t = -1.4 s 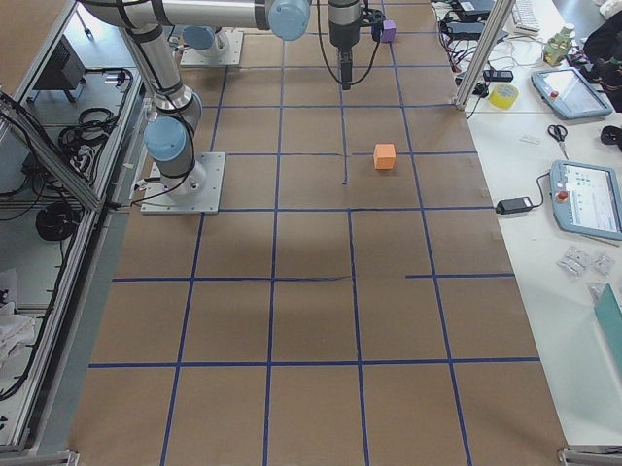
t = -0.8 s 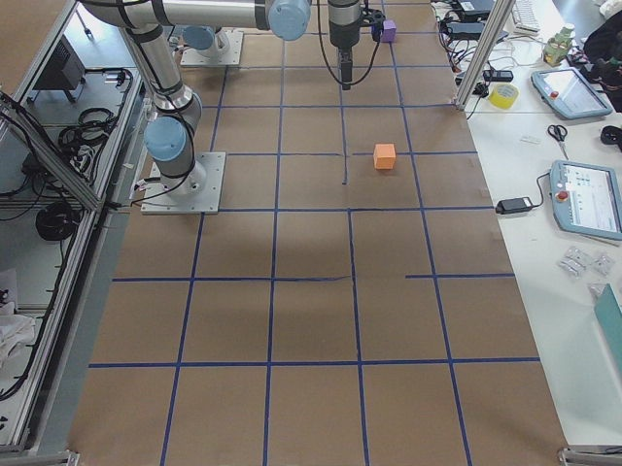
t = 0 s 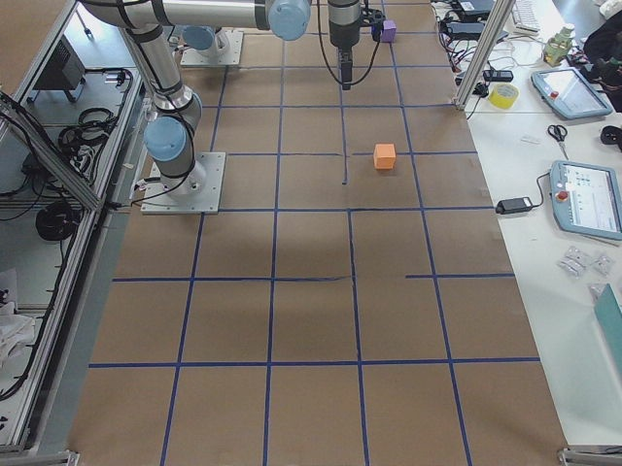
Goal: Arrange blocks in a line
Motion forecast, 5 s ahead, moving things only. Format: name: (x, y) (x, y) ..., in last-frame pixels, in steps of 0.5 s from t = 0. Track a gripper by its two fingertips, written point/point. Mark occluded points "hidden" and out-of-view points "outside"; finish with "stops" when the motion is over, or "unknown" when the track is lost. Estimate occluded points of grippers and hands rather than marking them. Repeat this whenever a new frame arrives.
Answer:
robot's right gripper: (346, 69)/(346, 90) (345, 69)/(346, 90) (345, 69)/(346, 90) (345, 69)/(346, 90) (345, 69)/(346, 90) (345, 69)/(346, 90) (346, 69)/(347, 90) (363, 73)/(364, 93) (393, 104)/(395, 124) (394, 131)/(397, 150) (386, 141)/(388, 160)

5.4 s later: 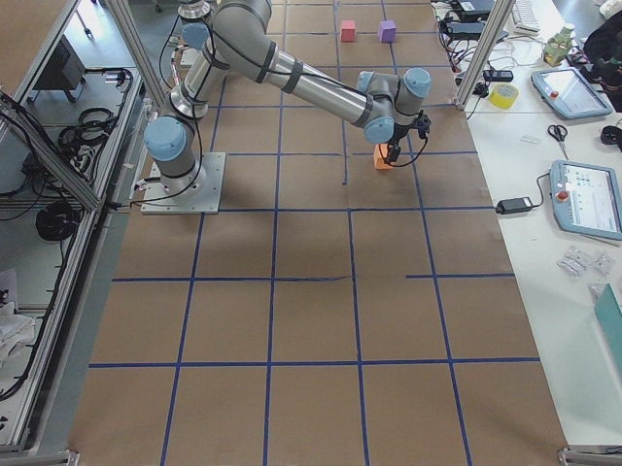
orange block: (385, 156) (385, 141) (386, 126) (386, 110) (382, 96) (379, 91) stops
robot's right gripper: (386, 144)/(387, 164) (387, 150)/(388, 163) (391, 138)/(392, 150) (388, 105)/(390, 116) (385, 86)/(386, 97) (381, 85)/(382, 95) (381, 86)/(381, 96) (380, 88)/(381, 98) (380, 84)/(381, 99) (381, 69)/(383, 86) (377, 52)/(380, 70)

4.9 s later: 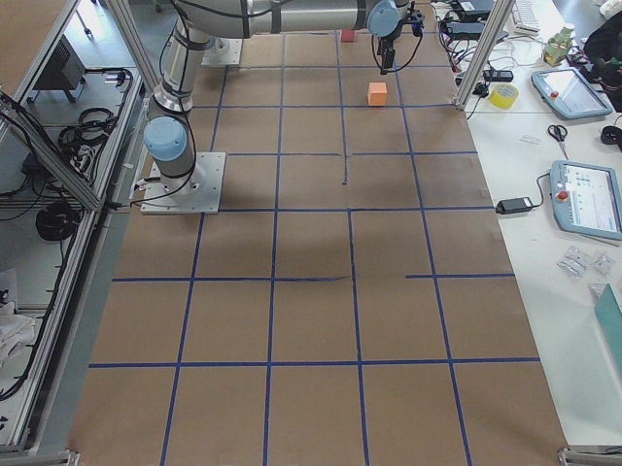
orange block: (377, 94) (377, 94) (377, 94) (377, 94) (377, 94) (377, 94) (378, 88) (378, 83) (379, 58) (378, 31) (372, 21)
robot's left gripper: outside outside (362, 20)/(365, 31) (375, 52)/(379, 64) (381, 73)/(386, 86) (381, 82)/(386, 95) (379, 87)/(382, 99) (381, 78)/(382, 87) (384, 47)/(386, 55) (380, 23)/(381, 31) (375, 16)/(375, 24)
robot's right gripper: (380, 54)/(382, 73) (360, 52)/(363, 69) (342, 58)/(344, 76) (348, 64)/(350, 83) stops

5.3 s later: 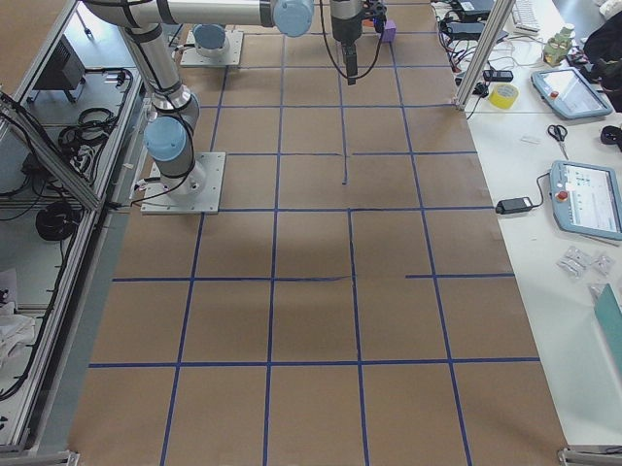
orange block: (369, 16) (369, 20) (369, 22) (369, 24) (369, 26) (369, 27) stops
robot's left gripper: (372, 14)/(372, 22) (371, 20)/(372, 27) (372, 23)/(372, 29) (372, 23)/(372, 30) (373, 24)/(373, 31) (373, 25)/(374, 32) (371, 27)/(372, 34) (371, 29)/(372, 35) (372, 23)/(373, 33) (372, 11)/(374, 23) outside/(363, 10)

